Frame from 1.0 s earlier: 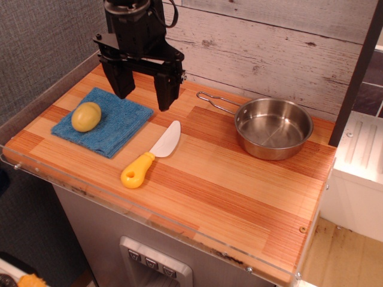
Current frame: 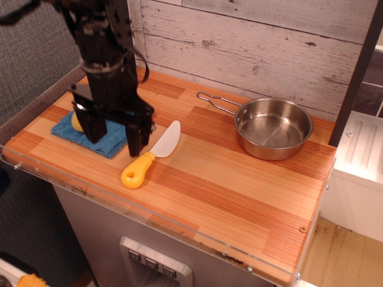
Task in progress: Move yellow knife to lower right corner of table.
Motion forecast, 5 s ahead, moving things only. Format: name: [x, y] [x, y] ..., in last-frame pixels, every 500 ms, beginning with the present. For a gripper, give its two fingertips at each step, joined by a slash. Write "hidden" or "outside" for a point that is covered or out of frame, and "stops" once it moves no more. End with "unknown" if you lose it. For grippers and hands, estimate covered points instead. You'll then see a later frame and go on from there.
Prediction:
toy knife with yellow handle: [152, 155] [151, 155] [149, 154] [178, 150] [207, 145] [246, 168] [262, 187] [247, 201] [244, 203] [242, 206] [242, 206]
black robot gripper: [96, 142]/[135, 156] [109, 162]/[145, 176] [117, 166]/[144, 176] [148, 162]/[172, 173] [179, 159]/[201, 170] [218, 181]/[239, 194] [235, 206]/[259, 218] [222, 220]/[248, 232] [220, 222]/[247, 234] [205, 217]/[251, 234] [185, 170]/[235, 187]

